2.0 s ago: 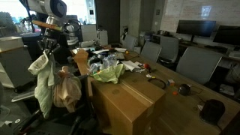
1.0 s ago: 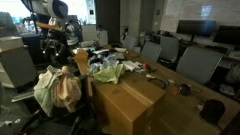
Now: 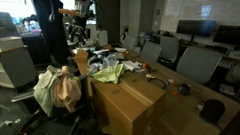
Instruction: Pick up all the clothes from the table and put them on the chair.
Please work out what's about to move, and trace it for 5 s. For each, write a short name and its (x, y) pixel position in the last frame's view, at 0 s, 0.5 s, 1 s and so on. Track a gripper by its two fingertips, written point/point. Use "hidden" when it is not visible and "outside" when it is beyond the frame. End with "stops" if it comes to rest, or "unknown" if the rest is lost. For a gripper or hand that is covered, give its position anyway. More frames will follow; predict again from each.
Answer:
gripper: (84, 45)/(72, 42) (96, 36)/(88, 35) (109, 38)/(102, 39) (109, 46)/(103, 47) (100, 53)/(94, 53) (100, 60)/(94, 61) (104, 64)/(98, 64) (106, 62)/(100, 62) (109, 63)/(102, 63) (110, 66)/(104, 66) (111, 69)/(105, 69)

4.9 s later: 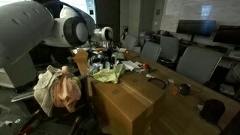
light green cloth: (109, 74) (109, 74) (109, 74) (110, 74) (110, 74) (108, 69) (104, 62) (99, 56) (91, 54) (81, 53) (69, 56)
gripper: (111, 69)/(105, 69) (111, 69)/(105, 68) (112, 69)/(105, 68) (112, 72)/(108, 71) (112, 71)/(111, 71) (112, 65)/(112, 65) (109, 52)/(109, 52) (101, 45)/(101, 45) (93, 42)/(92, 42) (83, 39)/(82, 39) (71, 40)/(71, 40)

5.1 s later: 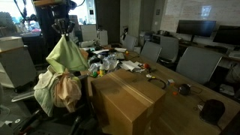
light green cloth: (66, 56) (62, 57) (59, 61) (57, 65) (58, 68) (58, 70) stops
gripper: (68, 41)/(67, 41) (61, 41)/(61, 41) (55, 45)/(55, 45) (53, 50)/(53, 50) (54, 57)/(53, 57) (54, 64)/(54, 64) (53, 64)/(53, 64) (54, 62)/(52, 63) (60, 58)/(49, 60) (70, 49)/(55, 51) (83, 44)/(69, 43)

